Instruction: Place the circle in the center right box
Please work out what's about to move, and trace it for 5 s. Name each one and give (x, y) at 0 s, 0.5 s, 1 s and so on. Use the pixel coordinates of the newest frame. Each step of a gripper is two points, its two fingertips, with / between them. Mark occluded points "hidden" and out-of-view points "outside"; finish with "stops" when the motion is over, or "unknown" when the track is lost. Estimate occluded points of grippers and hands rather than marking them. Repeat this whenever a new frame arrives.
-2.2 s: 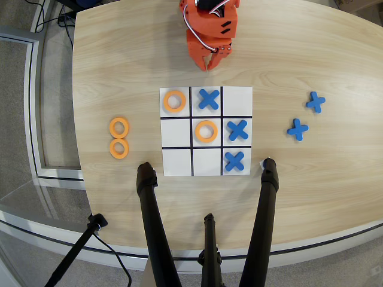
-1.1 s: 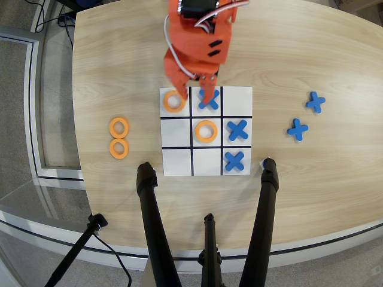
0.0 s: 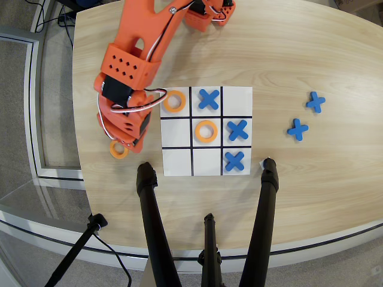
orange ring: hidden (119, 127) (119, 127) (119, 127) (119, 127) (119, 127) (119, 124) (120, 119) stops
gripper: (123, 143)/(133, 150) (126, 127)/(134, 133) (124, 129)/(132, 134) (121, 130)/(129, 135) (122, 129)/(130, 134) (122, 127)/(130, 132) (121, 123)/(129, 129) (124, 118)/(132, 123) (125, 116)/(133, 122) (126, 120)/(129, 122) (139, 125)/(139, 125)

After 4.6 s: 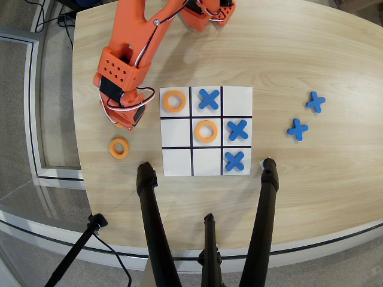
gripper: (127, 120)/(127, 120) (143, 127)/(143, 127) (167, 140)/(167, 140) (184, 137)/(184, 137) (176, 126)/(177, 126) (176, 124)/(184, 126) (145, 131)/(153, 136) (128, 110)/(136, 115) stops

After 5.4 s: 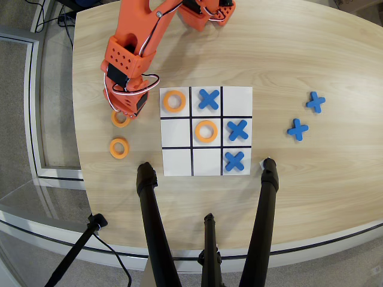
gripper: (127, 112)/(131, 115) (130, 114)/(130, 114) (155, 140)/(155, 140) (189, 137)/(189, 137) (176, 127)/(180, 129) (173, 133)/(179, 134) (148, 148)/(154, 151) (124, 141)/(130, 147) (97, 153)/(102, 158) (101, 140)/(106, 145) (122, 118)/(127, 122)

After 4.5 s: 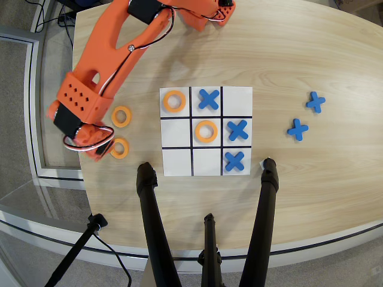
orange ring: (121, 117) (121, 117) (121, 117) (121, 117) (121, 117) (121, 117) (121, 117) hidden (111, 113) (121, 117) (151, 127)
gripper: (101, 140)/(106, 145) (122, 118)/(127, 122) (116, 117)/(120, 121) (126, 114)/(131, 117) (120, 118)/(131, 126) (121, 118)/(133, 127) (122, 119)/(135, 128) (119, 119)/(126, 124) (121, 113)/(123, 114) (124, 124)/(125, 125) (164, 132)/(166, 133)

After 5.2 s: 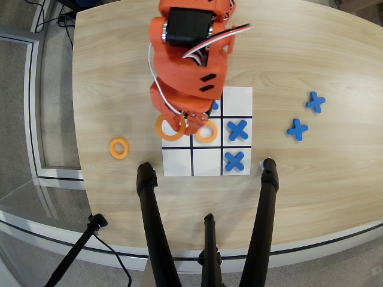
orange ring: (171, 126) (183, 142) (172, 136) (173, 135) (174, 133) hidden hidden (176, 135) stops
gripper: (181, 132)/(183, 133) (192, 146)/(194, 146) (181, 139)/(183, 140) (180, 133)/(181, 134) (182, 136)/(184, 137) (176, 144)/(185, 149) (164, 131)/(176, 137) (201, 90)/(214, 91) (208, 79)/(208, 79) (182, 67)/(182, 67) (148, 23)/(148, 23)

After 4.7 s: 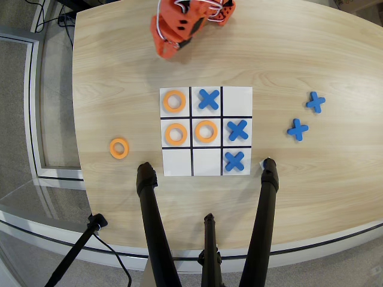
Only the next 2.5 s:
gripper: (163, 53)/(163, 53) (149, 14)/(149, 14) stops

